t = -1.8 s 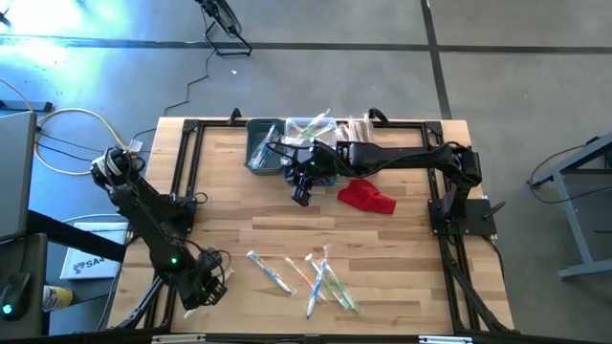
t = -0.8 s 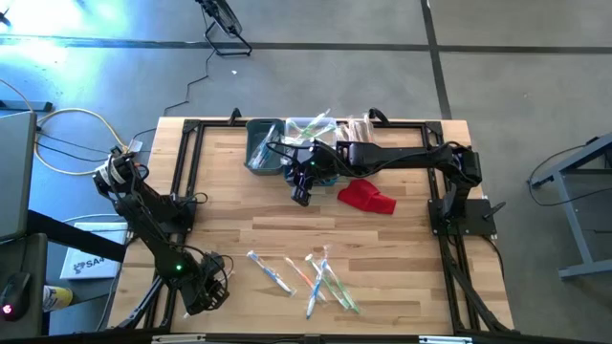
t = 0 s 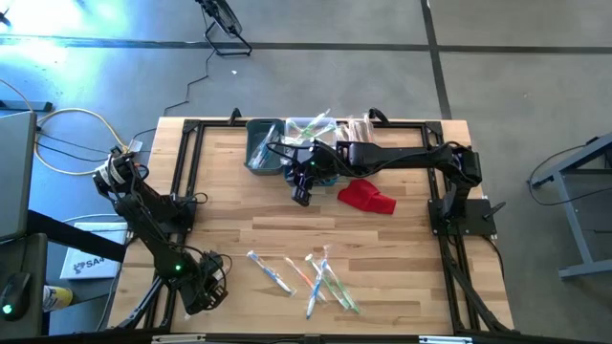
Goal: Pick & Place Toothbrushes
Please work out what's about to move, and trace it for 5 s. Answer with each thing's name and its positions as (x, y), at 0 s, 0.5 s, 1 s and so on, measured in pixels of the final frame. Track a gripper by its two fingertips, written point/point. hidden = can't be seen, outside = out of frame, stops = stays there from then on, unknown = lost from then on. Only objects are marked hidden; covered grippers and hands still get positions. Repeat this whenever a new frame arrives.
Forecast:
wrapped orange toothbrush: (208, 293) (208, 294) (210, 295) (222, 282) (248, 237) (271, 191) (277, 160) (277, 145) (279, 135) (281, 128) (285, 132)
robot's left gripper: (214, 285)/(216, 286) (215, 286)/(216, 287) (216, 288)/(217, 290) (231, 275)/(232, 276) (257, 237)/(258, 239) (281, 184)/(281, 186) (281, 152)/(281, 153) (272, 136)/(272, 137) (280, 120)/(280, 121) (282, 121)/(282, 122) (286, 125)/(286, 126)
robot's right gripper: (289, 180)/(290, 176) (289, 180)/(290, 176) (295, 170)/(296, 167) (311, 153)/(312, 150) (324, 160)/(325, 157) (319, 159)/(319, 156) (307, 142)/(307, 138) (309, 124)/(311, 121) (295, 130)/(296, 128) (298, 133)/(299, 130) (293, 141)/(297, 131)

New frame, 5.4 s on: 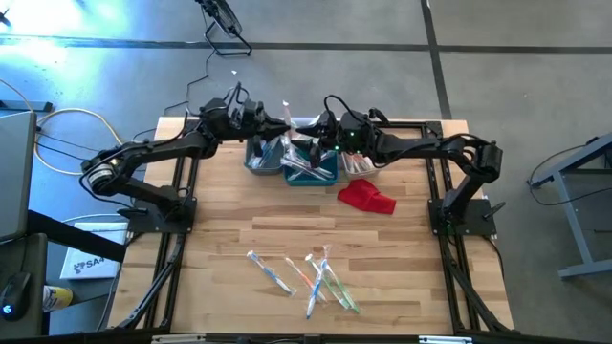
wrapped orange toothbrush: (289, 131) (292, 134) (293, 136) (293, 136) (300, 133) (333, 120) (370, 125) (373, 137) (370, 143) stops
robot's left gripper: (291, 125)/(291, 126) (295, 130)/(295, 131) (295, 130)/(296, 131) (295, 128)/(295, 130) (293, 121)/(294, 130) (284, 114)/(285, 121) stops
robot's right gripper: (292, 140)/(297, 130) (292, 142)/(295, 134) (293, 138)/(293, 138) (293, 138)/(293, 137) (296, 133)/(297, 133) (339, 118)/(340, 117) (370, 128)/(370, 128) (372, 136)/(373, 136) (370, 142)/(370, 142) (364, 145)/(369, 143) (365, 139)/(370, 135)

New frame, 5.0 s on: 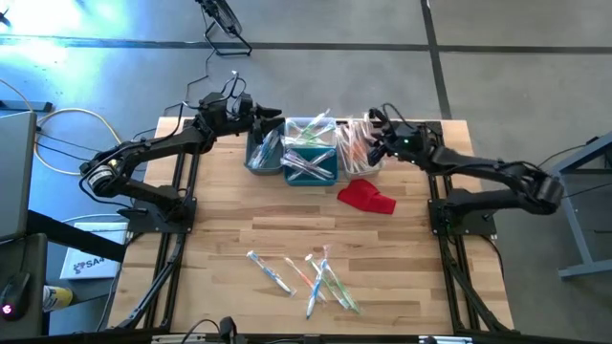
robot's left gripper: (282, 112)/(285, 118) (282, 111)/(285, 118) (276, 118)/(278, 123) (286, 149)/(286, 153) (294, 195)/(294, 196) (282, 238)/(282, 238) (277, 245)/(277, 245) (276, 246)/(276, 246) (276, 242)/(276, 249) (272, 240)/(272, 246) (271, 250)/(270, 257)
robot's right gripper: (365, 139)/(370, 135) (369, 133)/(372, 128) (363, 135)/(365, 132) (355, 156)/(355, 156) (350, 183)/(350, 183) (347, 191)/(347, 191) (343, 195)/(343, 195) stops

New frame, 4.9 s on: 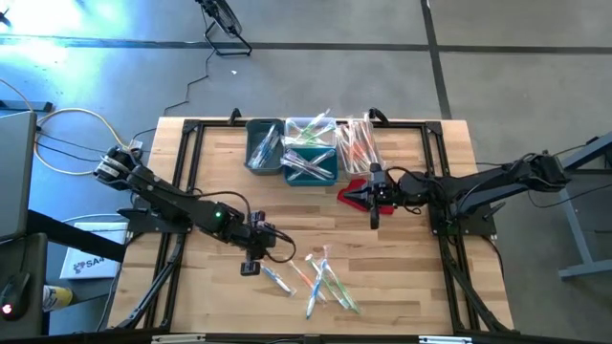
wrapped blue toothbrush: (272, 273) (272, 273) (272, 273) (272, 273) (272, 273) (272, 273) (272, 273) (268, 268) (263, 237) (259, 201) (260, 164)
robot's left gripper: (271, 247)/(270, 253) (268, 251)/(267, 257) (260, 260)/(258, 267) (258, 263)/(256, 269) (263, 264)/(260, 271) (266, 265)/(262, 275) (264, 270)/(263, 275) (260, 273)/(260, 273) (247, 261)/(247, 261) (241, 224)/(241, 225) (244, 177)/(244, 178)

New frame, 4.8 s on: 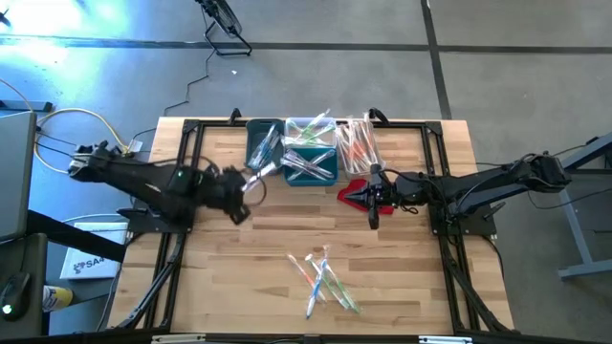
wrapped blue toothbrush: (256, 179) (263, 145) (267, 129) (277, 134) (271, 135) (265, 137) (268, 141) (267, 145) (266, 148) stops
robot's left gripper: (243, 193)/(243, 193) (258, 155)/(258, 156) (265, 138)/(265, 138) (280, 141)/(280, 141) (273, 140)/(273, 140) (265, 143)/(265, 143) (265, 148)/(266, 148) (266, 154)/(266, 154) (265, 152)/(271, 153) (273, 138)/(279, 141) (270, 130)/(276, 132)
robot's right gripper: (344, 196)/(344, 196) (346, 185)/(346, 185) (347, 180)/(347, 180) (349, 175)/(349, 175) stops

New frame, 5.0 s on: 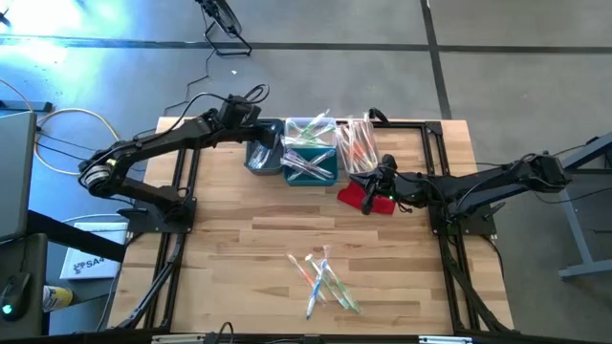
robot's left gripper: (270, 130)/(276, 132) (276, 135)/(277, 136) (282, 146)/(283, 147) (289, 164)/(290, 165) (290, 198)/(291, 199) (288, 217)/(289, 218) (296, 236)/(296, 238) (311, 251)/(311, 253) (307, 253)/(307, 253) (303, 240)/(303, 240) (315, 231)/(315, 231)
robot's right gripper: (350, 176)/(350, 176) (350, 176)/(350, 176) (350, 176)/(350, 176) (349, 176)/(349, 176) (347, 181)/(348, 181) (344, 205)/(344, 205) (346, 214)/(346, 213) (346, 215)/(346, 214) (345, 202)/(345, 201) (346, 195)/(346, 195) (354, 207)/(354, 207)

